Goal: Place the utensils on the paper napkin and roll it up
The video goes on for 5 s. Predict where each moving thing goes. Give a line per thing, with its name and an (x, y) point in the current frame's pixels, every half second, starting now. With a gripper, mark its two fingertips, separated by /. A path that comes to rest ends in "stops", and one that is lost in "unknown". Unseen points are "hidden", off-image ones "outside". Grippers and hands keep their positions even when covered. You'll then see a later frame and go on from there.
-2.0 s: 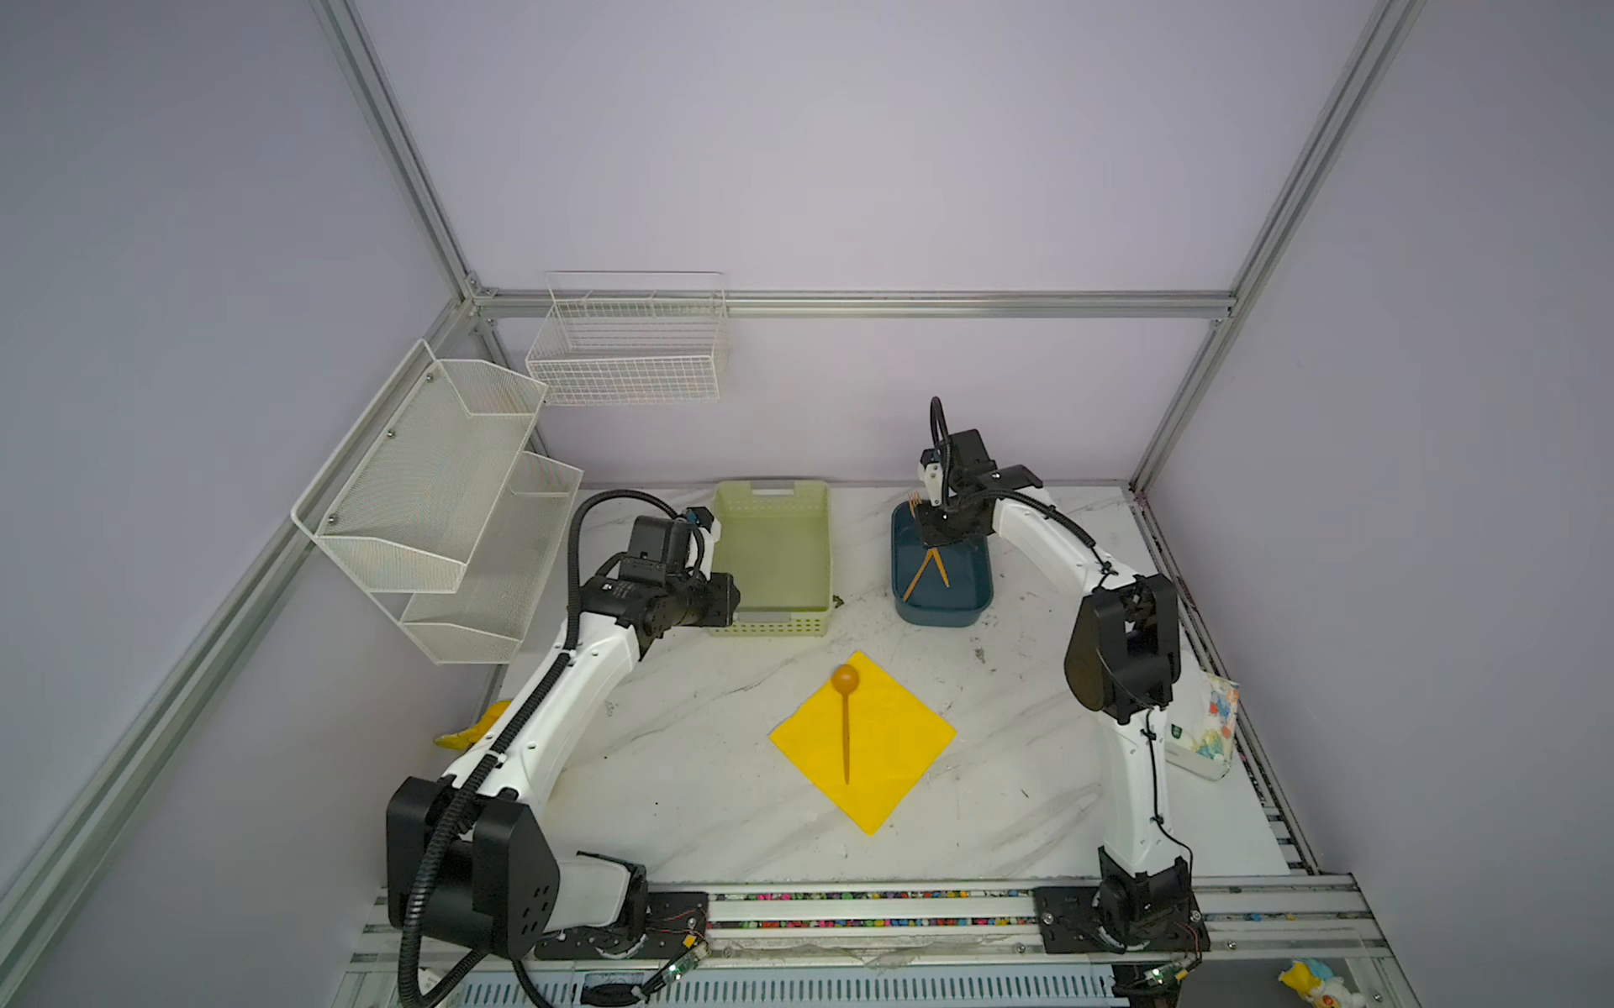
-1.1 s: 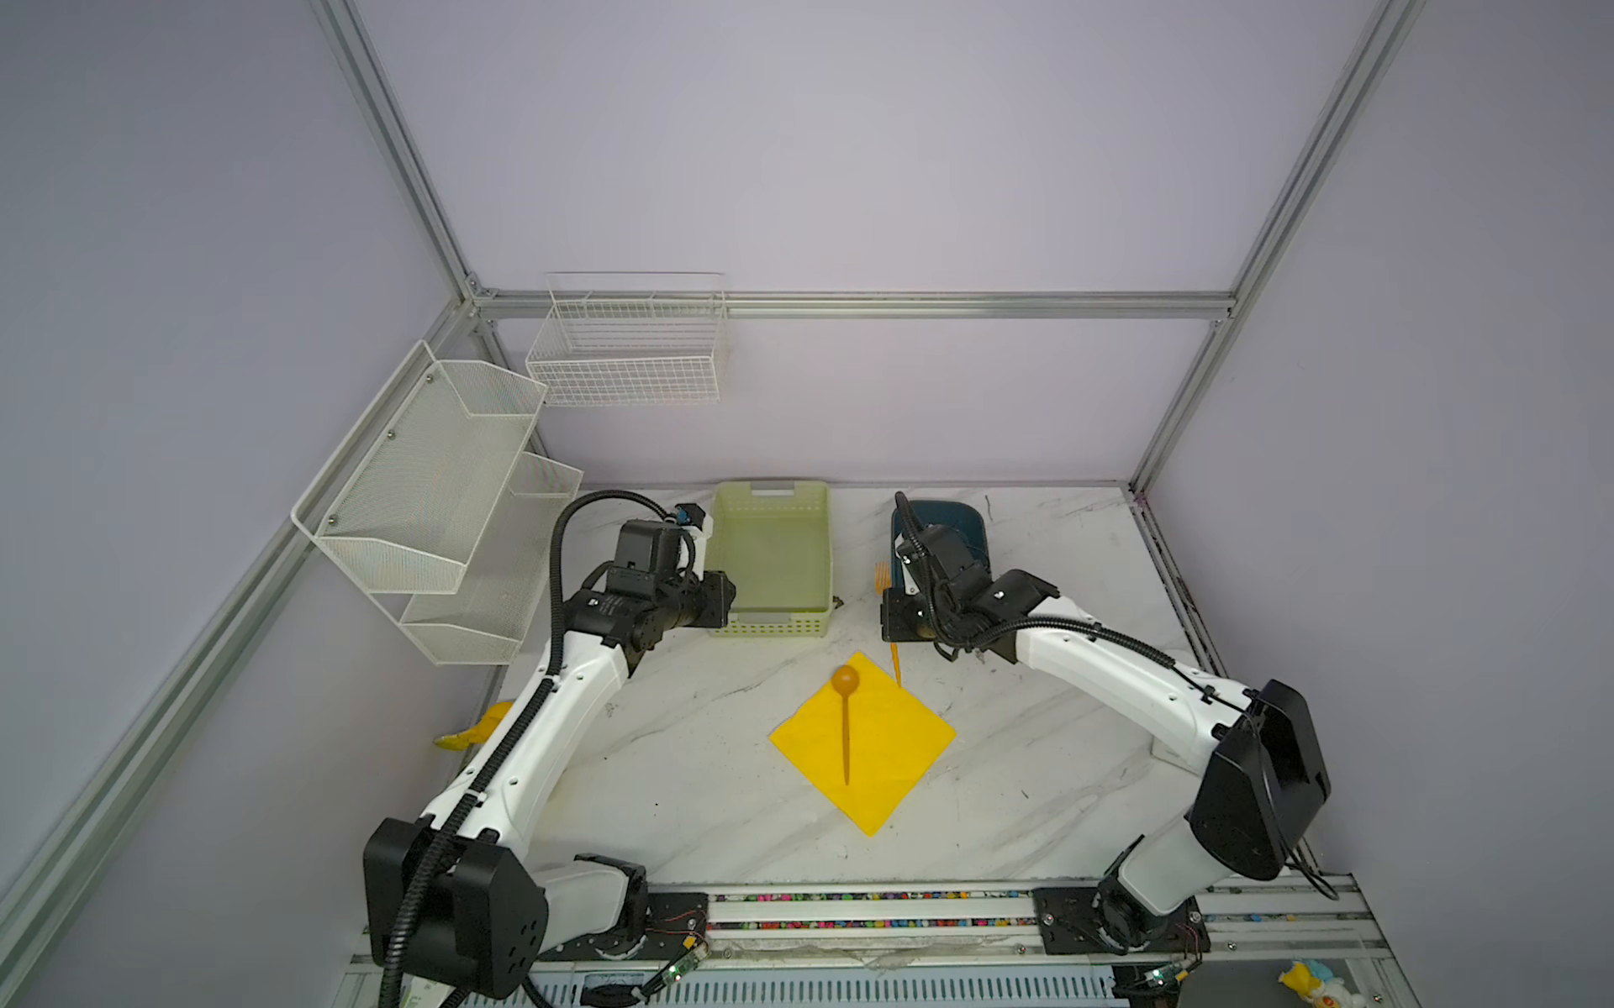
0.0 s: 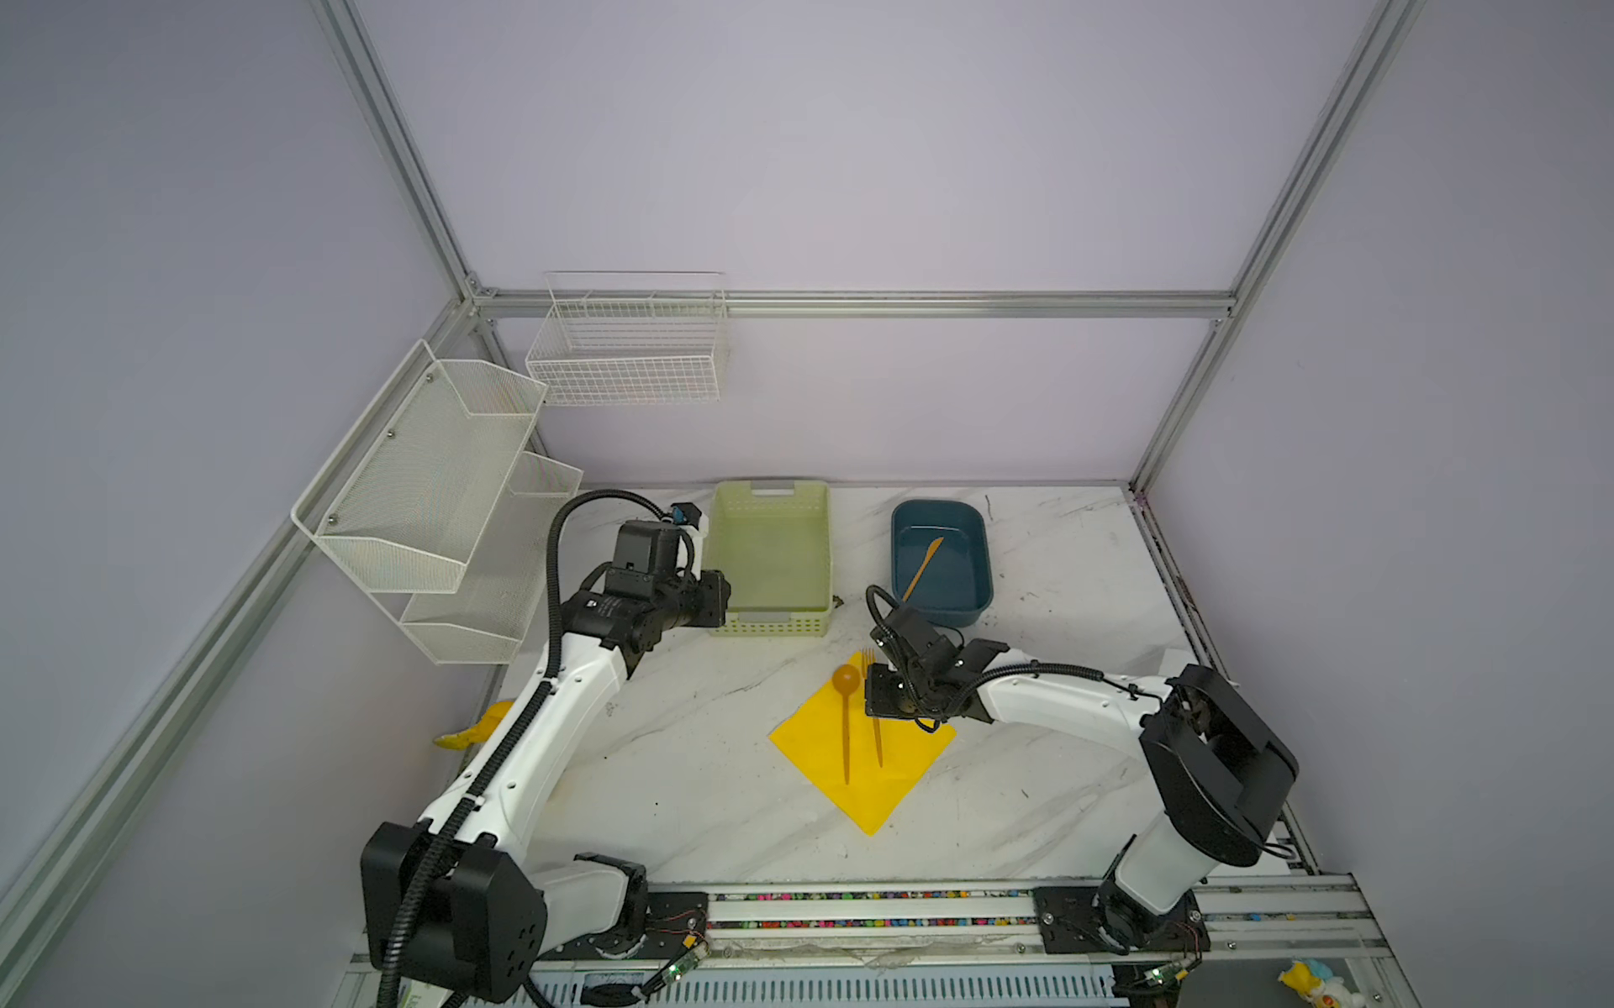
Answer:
robot's right gripper: (870, 698)/(874, 698) (869, 699)/(872, 699) (868, 705)/(872, 706) (867, 708)/(870, 709) (866, 710)/(869, 710) (863, 712)/(866, 712) (862, 713)/(865, 714) (859, 714)/(866, 715) (858, 715)/(866, 716) (860, 714)/(871, 716) (871, 731)/(876, 732)

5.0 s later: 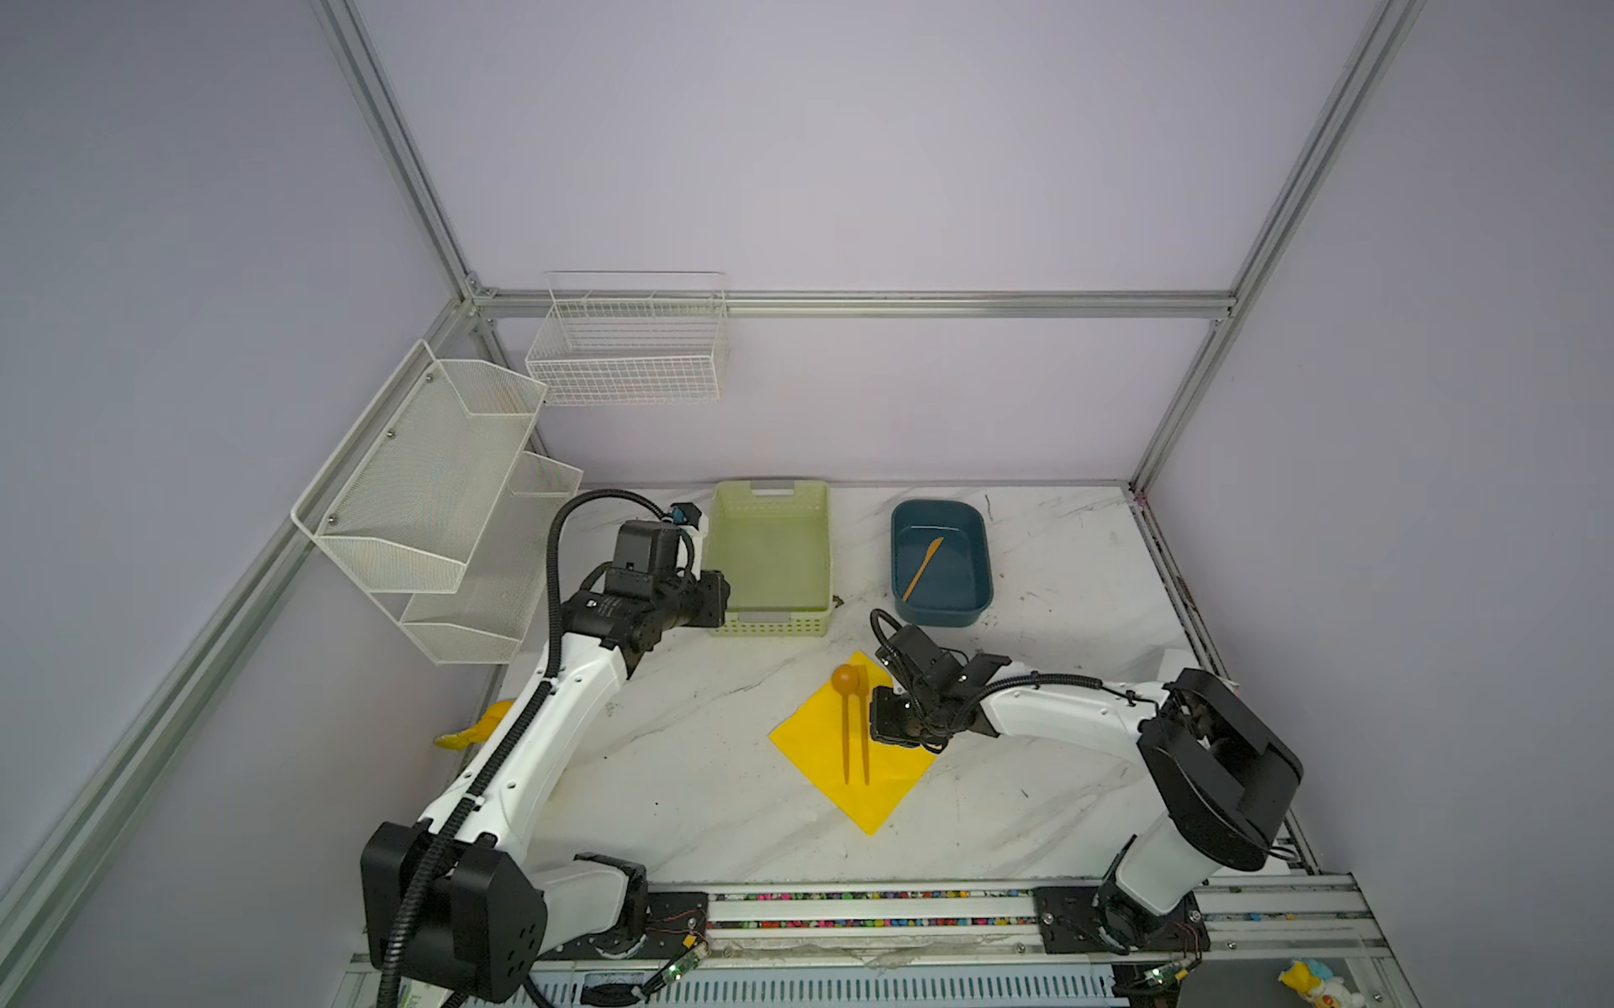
robot's right gripper: (871, 731)/(876, 732) (868, 737)/(874, 738) (867, 738)/(874, 739) (872, 708)/(878, 709) (908, 591)/(915, 592) (923, 560)/(933, 562) (916, 569)/(931, 572) (911, 565)/(926, 568) (920, 568)/(923, 568) stops

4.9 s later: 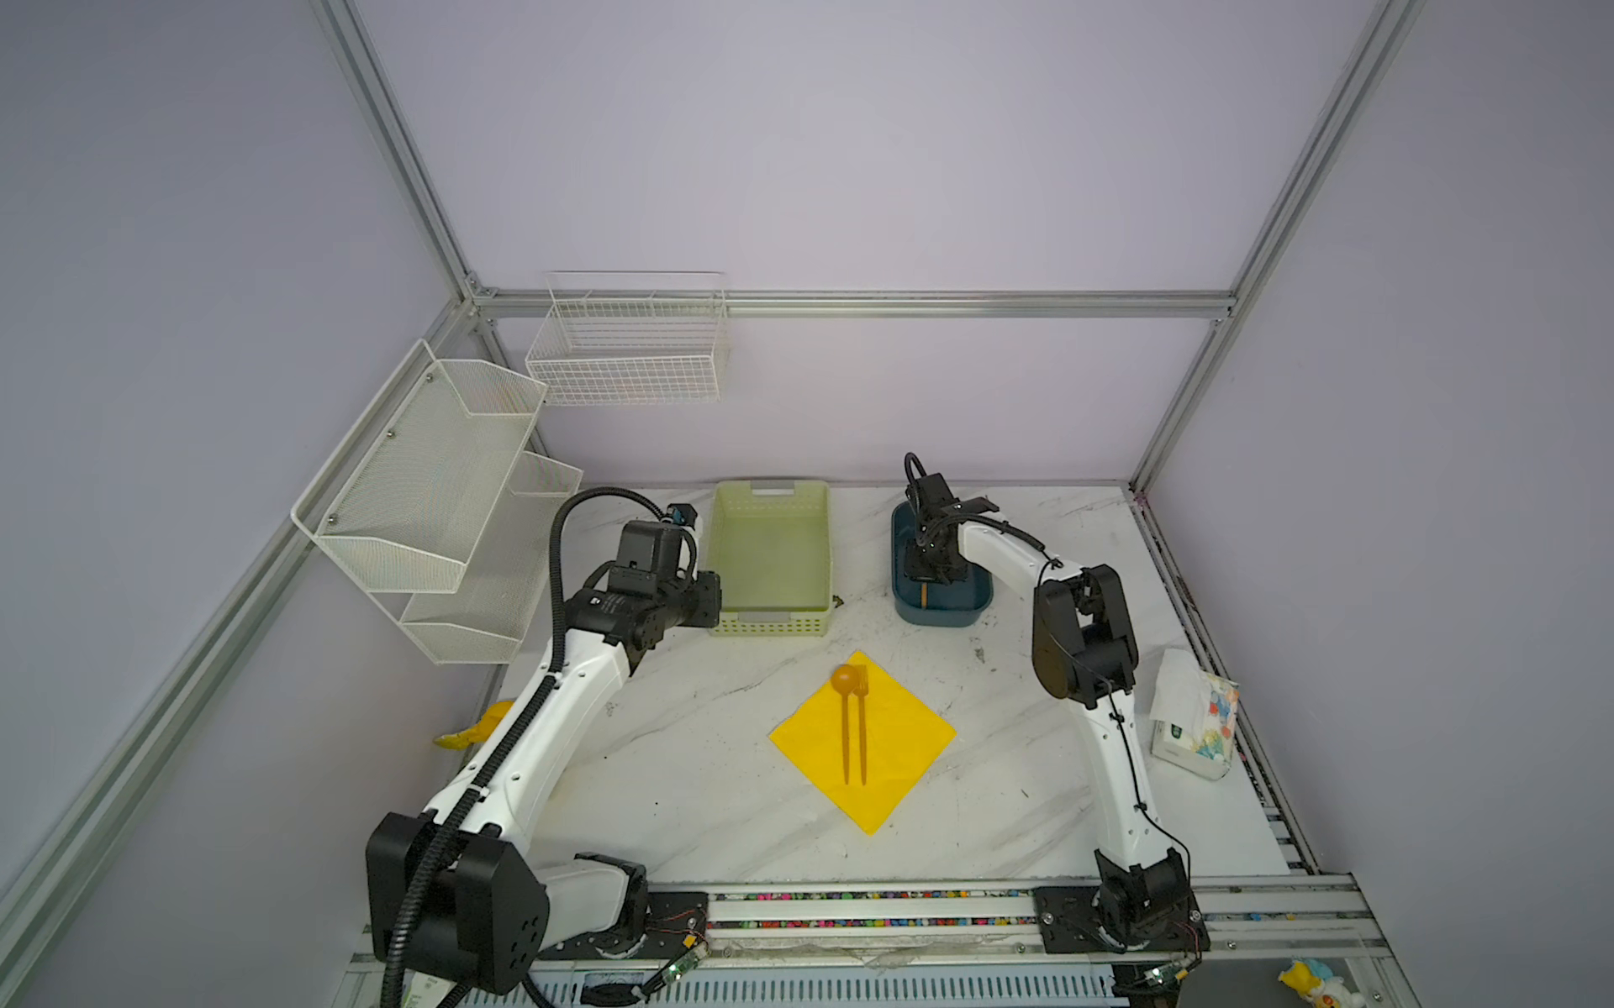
orange plastic knife: (925, 570) (928, 570) (928, 570) (928, 567) (933, 559) (936, 559) (938, 575) (912, 629) (897, 677) (887, 700) (885, 709)
robot's right gripper: (920, 575)/(931, 576) (925, 578)/(935, 579) (926, 577)/(930, 577) (926, 574)/(930, 575) (930, 554)/(933, 554) (934, 550)/(937, 550) (936, 566)/(939, 567) (909, 619)/(912, 619) (895, 682)/(899, 682) (881, 698)/(884, 698) (882, 710)/(885, 710)

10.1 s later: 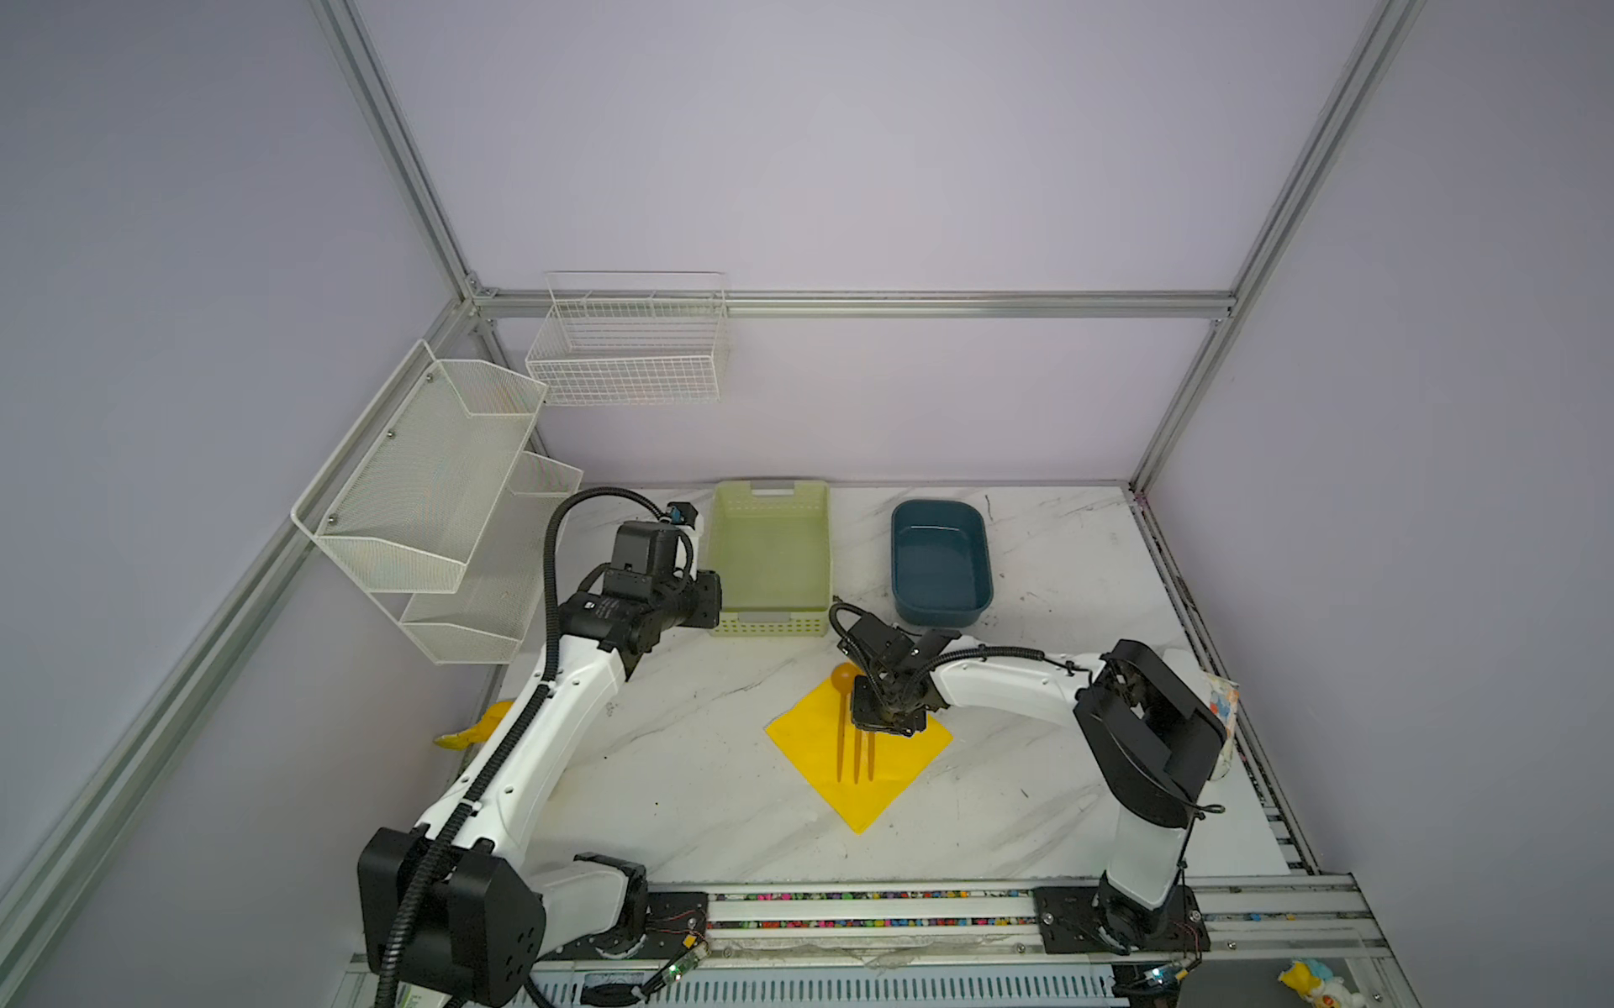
robot's left gripper: (699, 587)/(719, 588) (699, 587)/(719, 588) (708, 589)/(724, 590) (761, 618)/(766, 618) (744, 632)/(754, 632) (708, 591)/(722, 593) (705, 587)/(717, 589) (696, 586)/(708, 587) stops
robot's right gripper: (866, 720)/(876, 721) (870, 717)/(887, 720) (883, 695)/(894, 697) (900, 690)/(904, 690) (873, 688)/(879, 684) (849, 761)/(856, 739) (865, 826)/(865, 781) (864, 846)/(859, 791) (864, 831)/(862, 778) (861, 817)/(861, 786) (860, 806)/(860, 798)

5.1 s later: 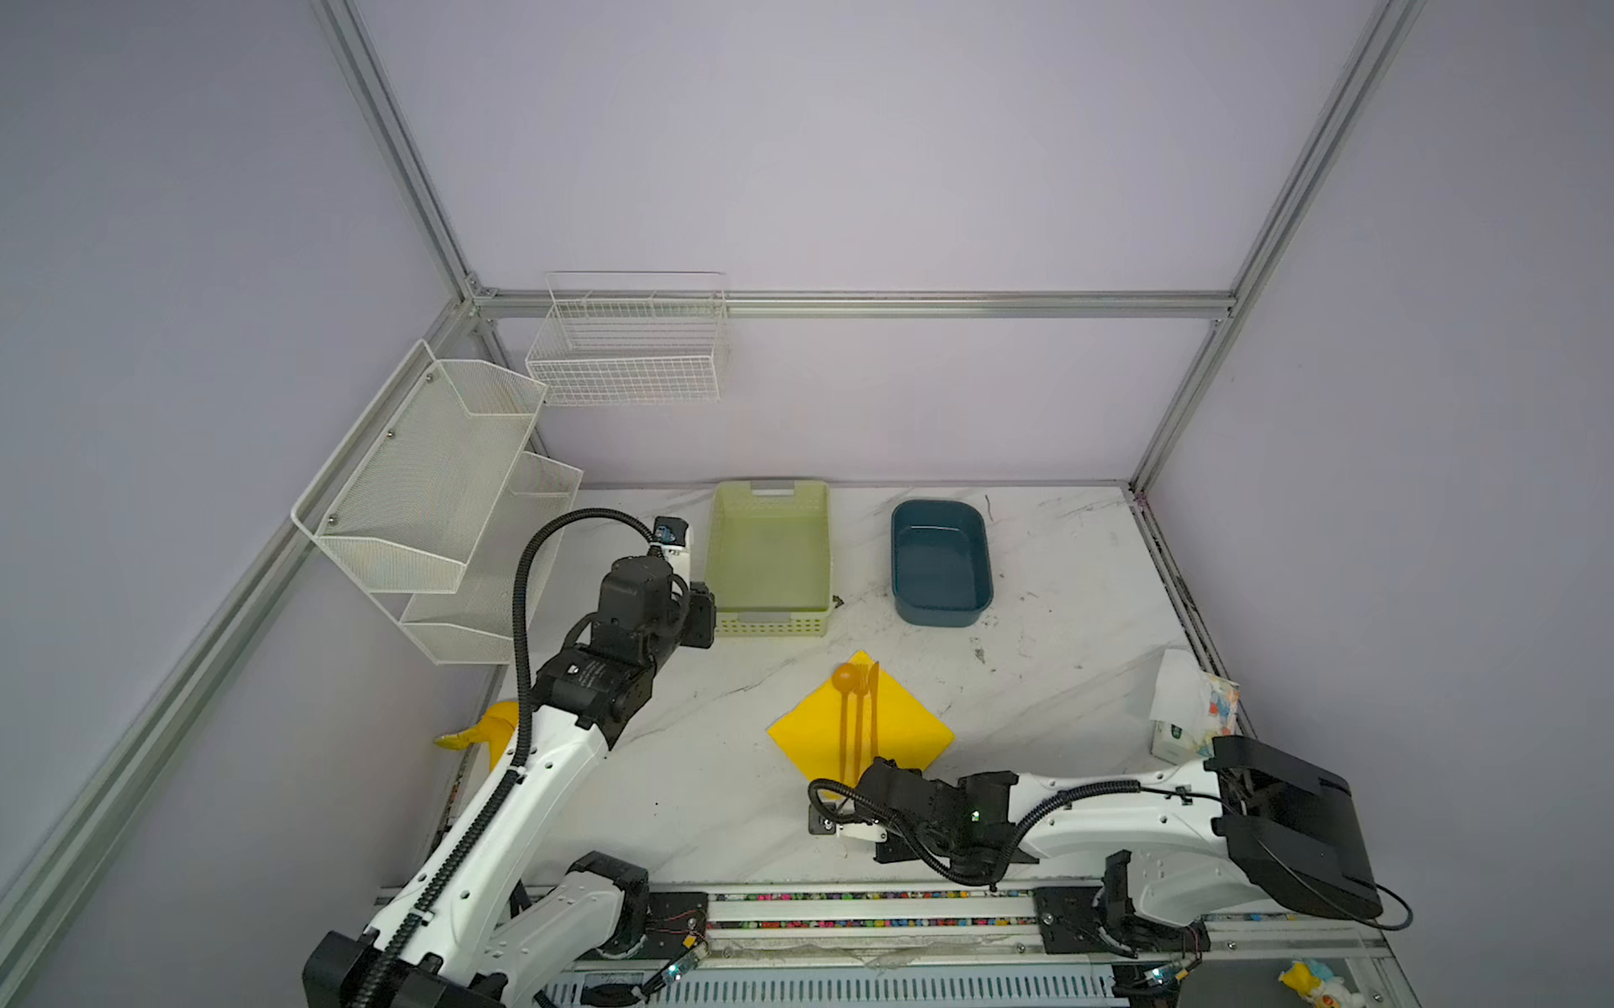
robot's left gripper: (690, 585)/(703, 586) (708, 592)/(720, 594) (767, 630)/(776, 631) (789, 681)/(794, 681) (803, 707)/(808, 707) (806, 718)/(810, 718) (799, 730)/(803, 730) (807, 738)/(811, 737) (822, 760)/(823, 760) (828, 772)/(828, 771) (830, 782)/(831, 781)
robot's right gripper: (860, 804)/(860, 800) (863, 789)/(863, 788) (871, 770)/(871, 769) (869, 757)/(869, 756) (868, 744)/(868, 743) stops

